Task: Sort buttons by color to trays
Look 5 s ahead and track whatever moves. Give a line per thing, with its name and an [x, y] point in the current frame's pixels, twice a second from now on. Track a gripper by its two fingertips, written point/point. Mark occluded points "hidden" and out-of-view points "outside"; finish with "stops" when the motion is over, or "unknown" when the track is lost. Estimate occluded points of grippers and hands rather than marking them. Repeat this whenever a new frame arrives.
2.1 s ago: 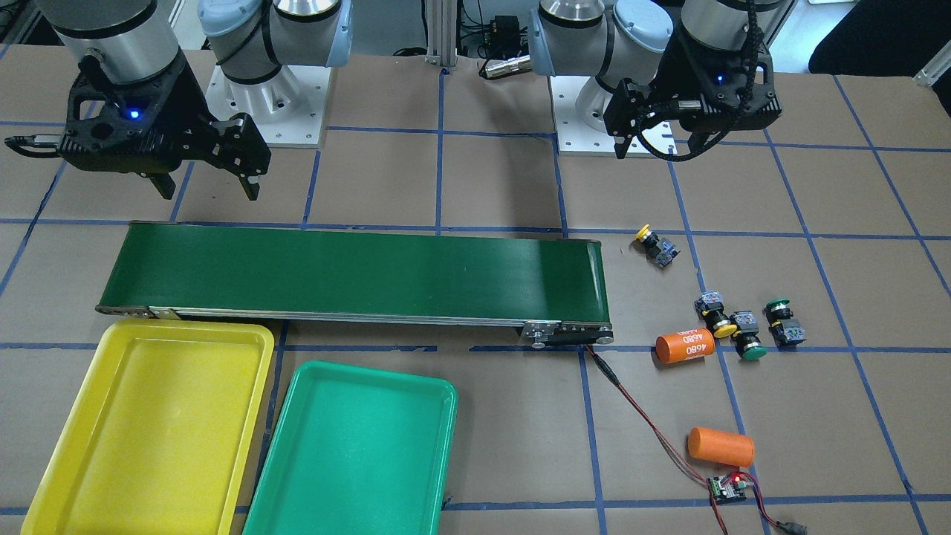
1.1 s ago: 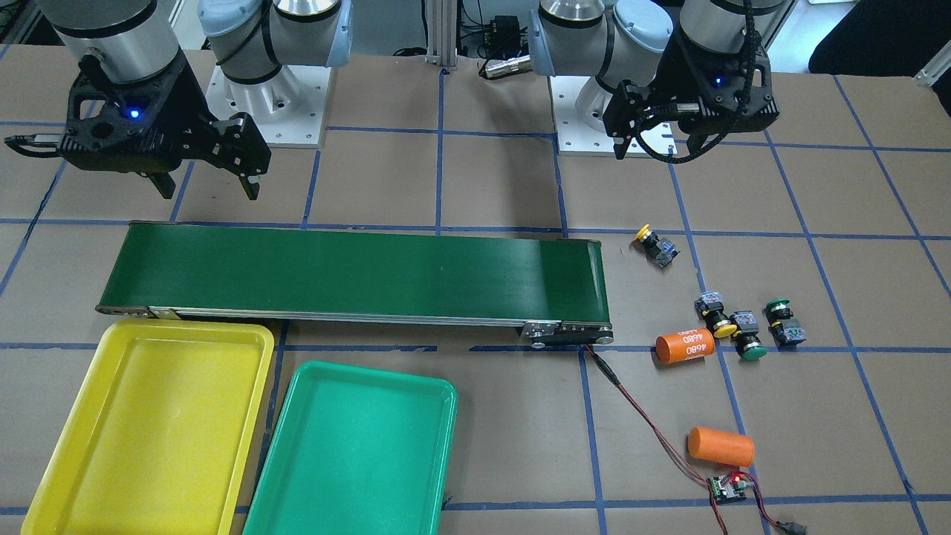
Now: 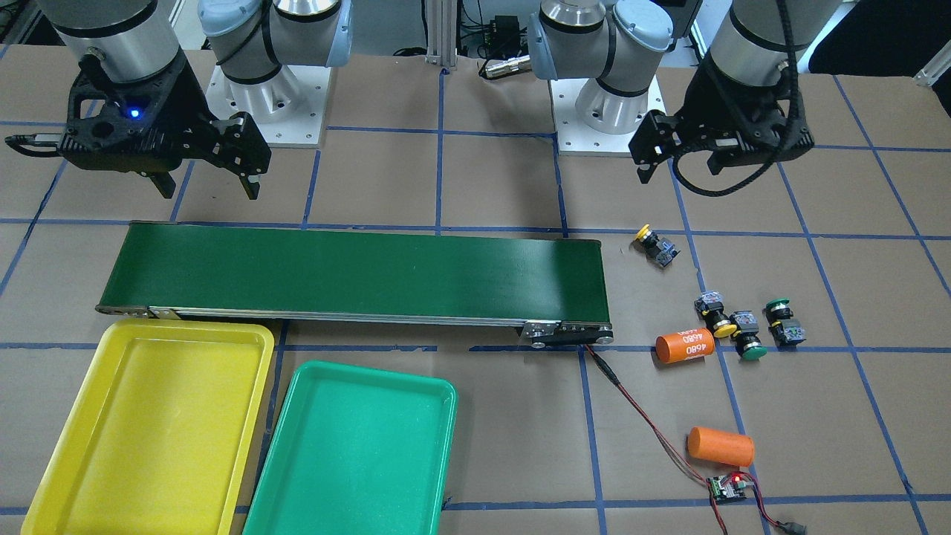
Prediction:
robot's left gripper: [707, 173]/[643, 181] [749, 243]/[696, 257] [731, 298]/[682, 312] [722, 330]/[675, 344] [713, 338]/[666, 349] stops

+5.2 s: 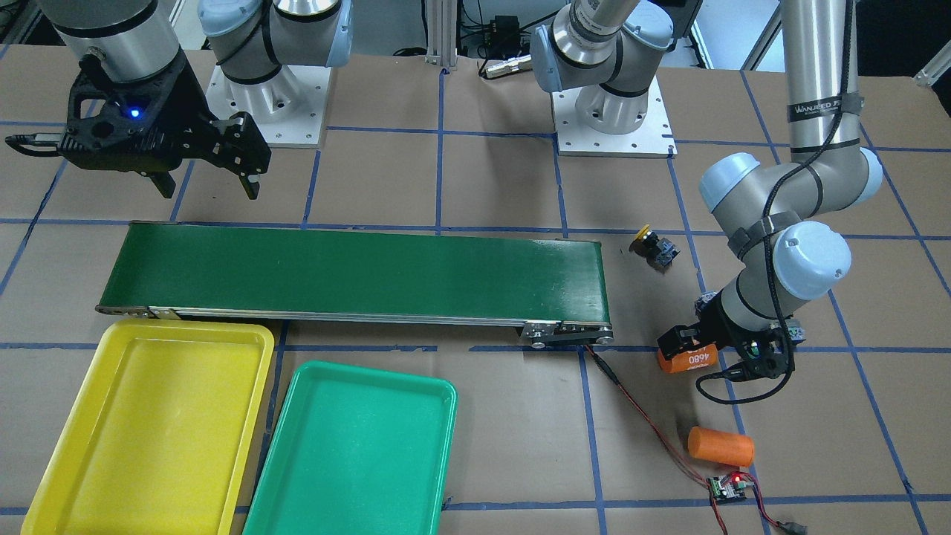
orange cylinder with white 4680 print: [687, 355] [686, 357] [683, 356] [645, 319] [613, 292] [590, 278] [581, 276] [578, 277] [572, 279] [558, 282] [544, 282]
robot's left gripper: [710, 346]/[664, 356] [708, 348]/[661, 357] [703, 352]/[661, 360] [689, 326]/[641, 330] [625, 282]/[574, 277] [609, 274]/[561, 269] [606, 276]/[559, 272] [606, 275]/[555, 271] [610, 269]/[557, 264] [636, 257]/[578, 253] [695, 282]/[637, 285]

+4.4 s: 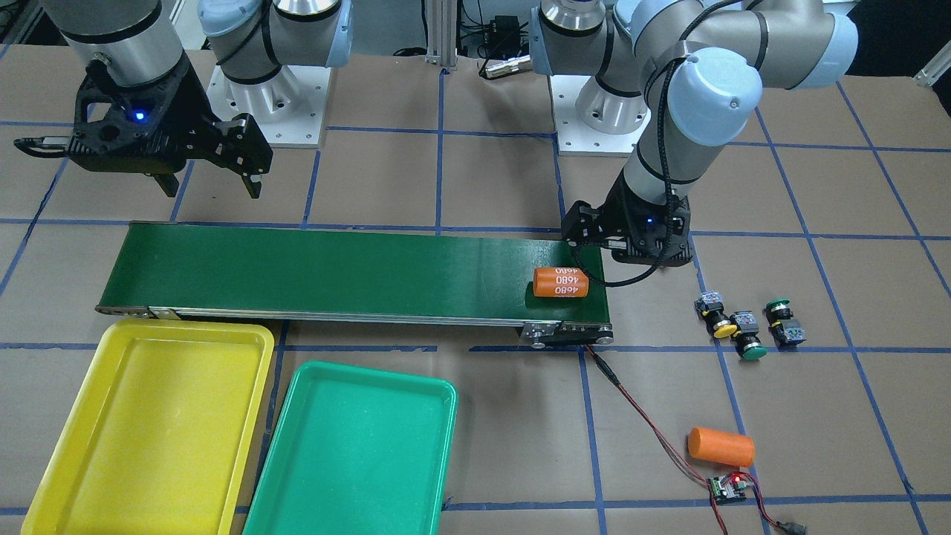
orange cylinder with white 4680 print: [560, 282] [547, 282] [533, 281] [519, 281] [507, 281] [494, 281] [482, 281] [468, 279] [455, 279] [441, 278] [427, 278]
plain orange cylinder: [721, 446] [721, 446] [721, 446] [721, 446] [721, 446] [721, 447] [721, 447] [722, 447] [720, 445] [718, 444] [713, 424]
robot's left gripper: [631, 257]/[574, 253] [689, 277]/[631, 279] [719, 321]/[660, 325] [738, 391]/[678, 395] [759, 439]/[700, 438] [752, 449]/[696, 446] [750, 450]/[695, 447] [753, 451]/[698, 448] [749, 451]/[695, 448] [741, 448]/[688, 445] [726, 438]/[678, 435]

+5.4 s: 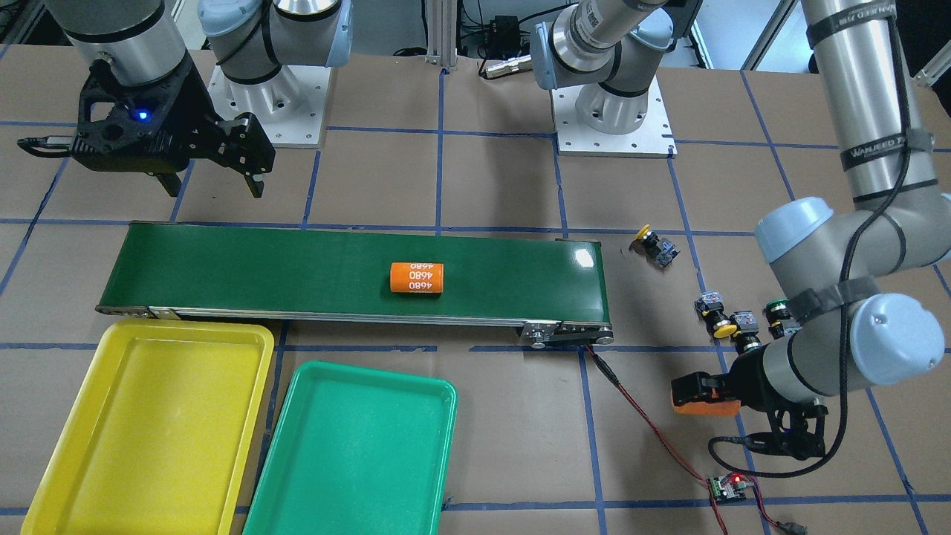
orange cylinder with white 4680 print: [416, 278] [403, 277] [389, 277] [376, 276] [362, 275] [348, 275] [333, 275] [320, 273] [305, 273] [291, 273] [276, 272]
plain orange cylinder: [707, 400] [663, 354] [618, 307] [582, 272] [572, 272] [562, 273] [552, 273] [541, 275] [528, 276] [514, 276] [499, 276]
robot's left gripper: [721, 403]/[672, 400] [660, 316]/[608, 311] [614, 269]/[565, 265] [601, 276]/[554, 273] [595, 275]/[548, 271] [599, 270]/[547, 265] [627, 237]/[570, 232] [711, 217]/[655, 226] [724, 237]/[679, 254] [698, 236]/[660, 257] [687, 240]/[651, 262]

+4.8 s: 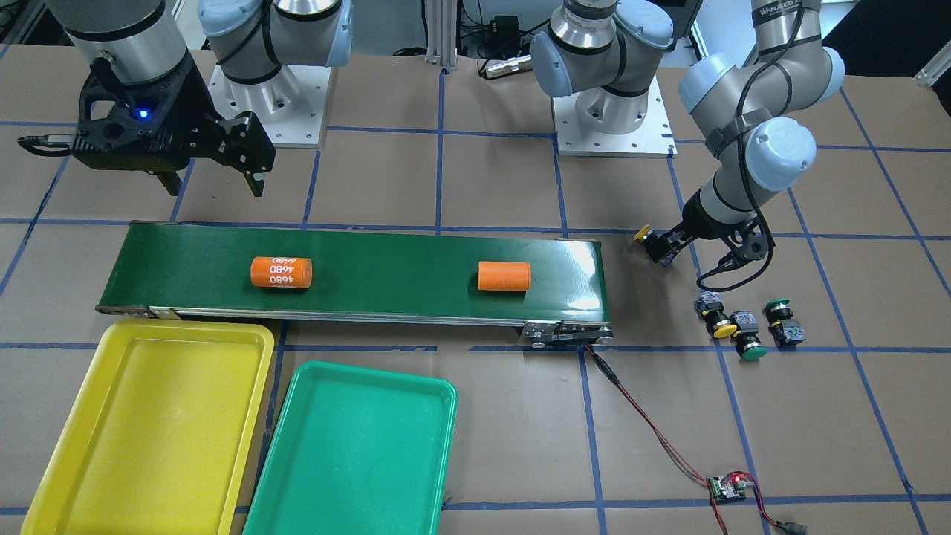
orange cylinder with white 4680 print: [281, 272] [267, 271] [253, 271] [239, 270] [226, 270] [212, 269] [199, 269] [184, 269] [170, 268] [157, 268] [143, 267]
plain orange cylinder: [504, 276] [490, 276] [477, 275] [464, 275] [451, 274] [438, 273] [425, 273] [410, 272] [397, 272] [384, 272] [371, 271]
yellow push button: [655, 245] [655, 245] [654, 245] [654, 248] [655, 258] [654, 268] [600, 272] [585, 273] [574, 276] [564, 278] [552, 279]
robot's left gripper: [689, 237]/[652, 259] [684, 246]/[649, 268] [679, 251]/[647, 270] [672, 260]/[658, 267] [703, 272]/[687, 278] [662, 287]/[642, 287] [611, 295]/[591, 292] [595, 295]/[576, 292] [595, 294]/[568, 289] [627, 273]/[570, 263] [752, 255]/[689, 252]

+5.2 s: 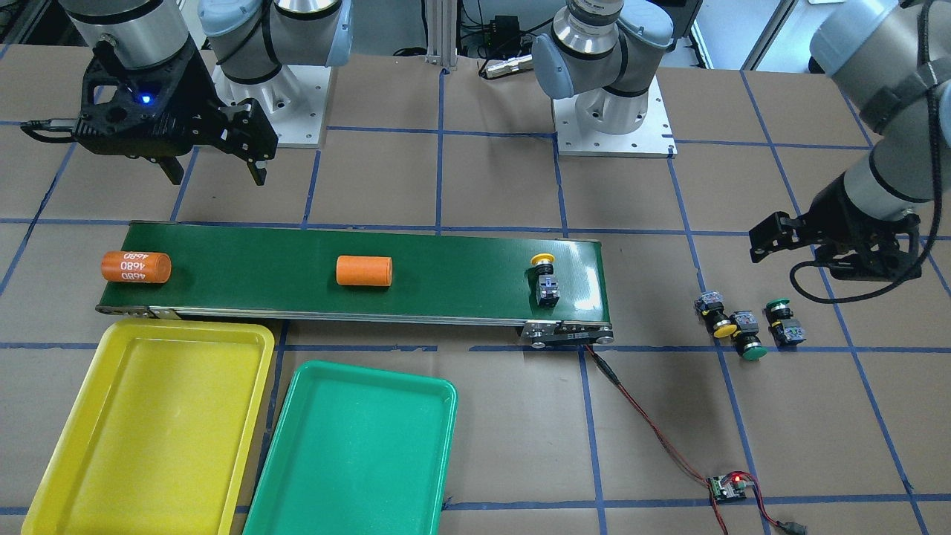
orange cylinder with white 4680 print: [135, 266] [123, 266] [95, 272] [64, 278] [46, 282] stops
plain orange cylinder: [364, 270] [352, 270] [339, 270] [326, 269] [312, 269] [299, 269] [285, 268] [271, 267] [256, 266] [242, 265] [229, 265]
yellow push button: [545, 279] [533, 279] [520, 279] [507, 278] [494, 278] [481, 278] [468, 277] [455, 276] [442, 276] [428, 276] [415, 275]
green push button: [785, 322] [785, 322] [785, 322] [785, 322] [786, 323] [789, 325] [769, 315] [716, 292] [598, 266] [591, 270] [585, 273]
robot's left gripper: [806, 261]/[747, 259] [821, 305]/[767, 305] [813, 315]/[763, 318] [815, 327]/[769, 331] [809, 331]/[765, 335] [791, 336]/[772, 338] [796, 340]/[774, 340] [718, 313]/[693, 312] [615, 283]/[591, 281] [602, 285]/[579, 282] [601, 293]/[578, 290]

